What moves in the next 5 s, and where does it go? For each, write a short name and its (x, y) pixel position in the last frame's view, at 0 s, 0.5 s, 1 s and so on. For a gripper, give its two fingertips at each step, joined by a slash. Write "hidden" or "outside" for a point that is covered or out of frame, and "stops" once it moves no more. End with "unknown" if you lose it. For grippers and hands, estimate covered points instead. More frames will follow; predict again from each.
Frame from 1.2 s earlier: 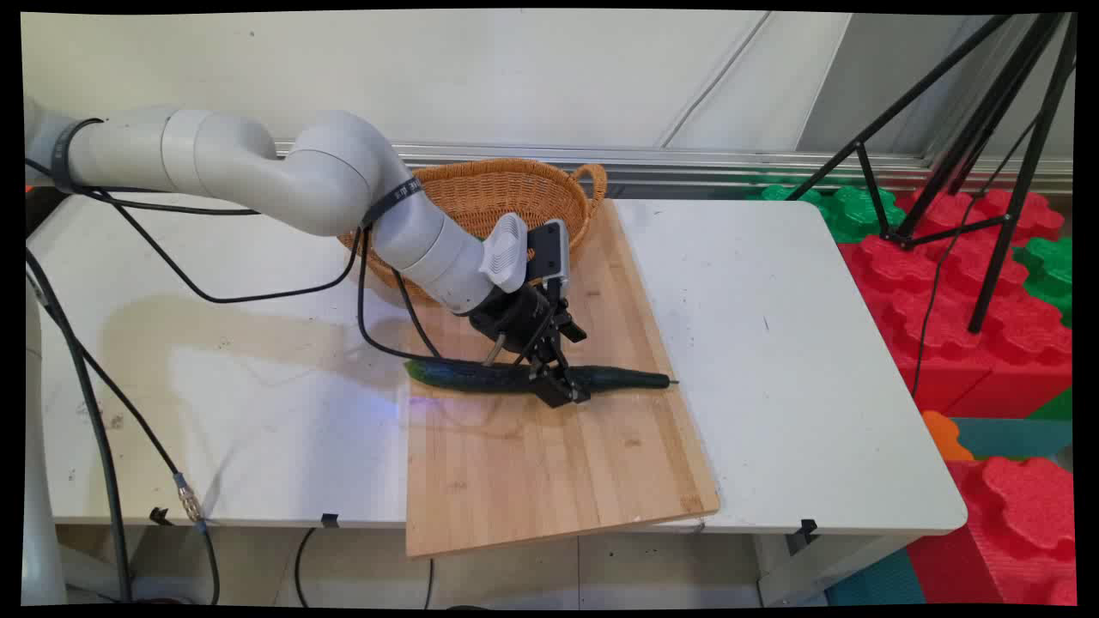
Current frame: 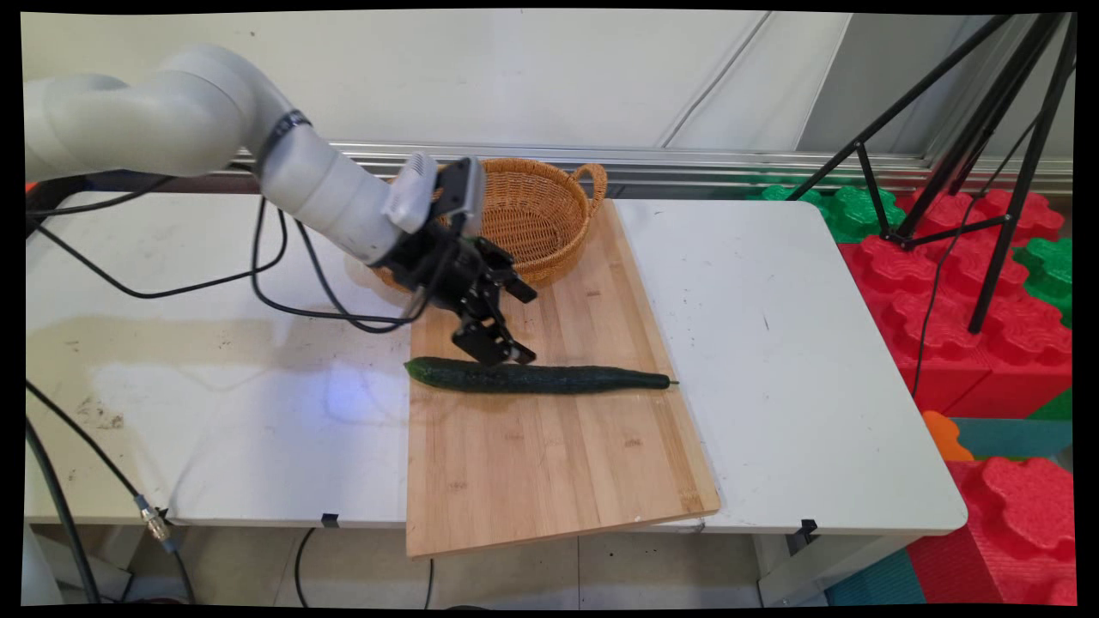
black two-finger gripper: (527, 359)/(532, 297) (475, 322)/(481, 262) (422, 285)/(429, 227) (406, 254)/(408, 197) (393, 227)/(391, 173) (404, 233)/(400, 179) (415, 237)/(408, 186) (420, 237)/(414, 192) (424, 237)/(419, 198) (425, 231)/(420, 197) (423, 218)/(418, 184)

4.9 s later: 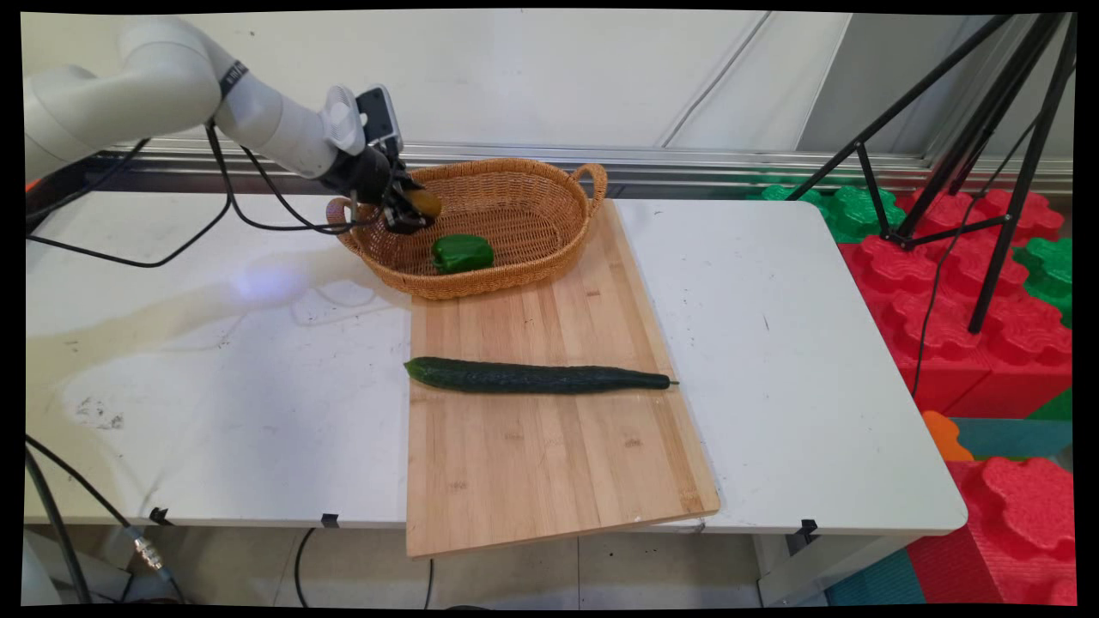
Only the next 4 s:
yellow-brown potato: (412, 209) (407, 194) (407, 192) (417, 205) (442, 234) (482, 268) (519, 294) (546, 312) (573, 330)
black two-finger gripper: (424, 223)/(419, 189) (421, 209)/(416, 174) (420, 208)/(417, 172) (429, 221)/(427, 183) (454, 252)/(455, 211) (494, 286)/(496, 244) (530, 311)/(532, 268) (555, 329)/(556, 281) (579, 347)/(581, 294)

